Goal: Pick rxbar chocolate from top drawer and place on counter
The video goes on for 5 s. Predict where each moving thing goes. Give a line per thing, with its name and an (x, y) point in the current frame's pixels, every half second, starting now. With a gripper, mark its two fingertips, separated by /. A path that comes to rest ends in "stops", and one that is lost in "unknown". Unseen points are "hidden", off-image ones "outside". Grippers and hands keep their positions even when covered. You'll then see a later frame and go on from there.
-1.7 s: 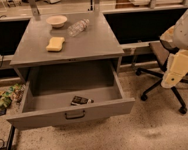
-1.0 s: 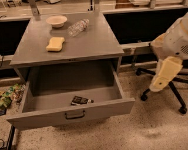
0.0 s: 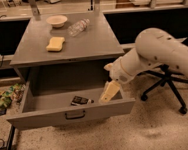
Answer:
robot gripper with yellow fingers: (101, 102)/(104, 68) (92, 101)/(98, 68) (86, 98)/(95, 68) (79, 96)/(91, 68) (72, 98)/(84, 71) (67, 99)/(79, 72) (68, 102)/(78, 74) (70, 106)/(80, 78) (69, 108)/(80, 82) (69, 110)/(79, 85) (69, 111)/(80, 89)

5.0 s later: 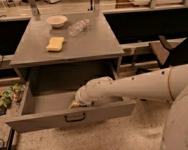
black chocolate rxbar: (82, 104) (82, 106) (83, 107) (83, 107) (83, 106) (82, 102) (84, 92) (86, 79) (88, 61) (86, 52) (85, 44)
robot gripper with yellow fingers: (69, 111)/(80, 89) (69, 113)/(81, 90) (73, 113)/(83, 92) (78, 112)/(85, 97) (78, 110)/(82, 100) (77, 106)/(81, 97) (79, 95)/(83, 86) (81, 82)/(85, 73) (83, 64)/(87, 55) (82, 55)/(86, 46) (80, 46)/(84, 38)

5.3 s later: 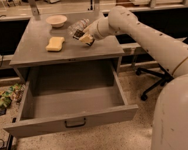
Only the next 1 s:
black chocolate rxbar: (84, 38) (83, 41) (83, 44)
robot gripper with yellow fingers: (80, 40)/(83, 32) (80, 45)/(89, 29) (81, 50)/(95, 26)

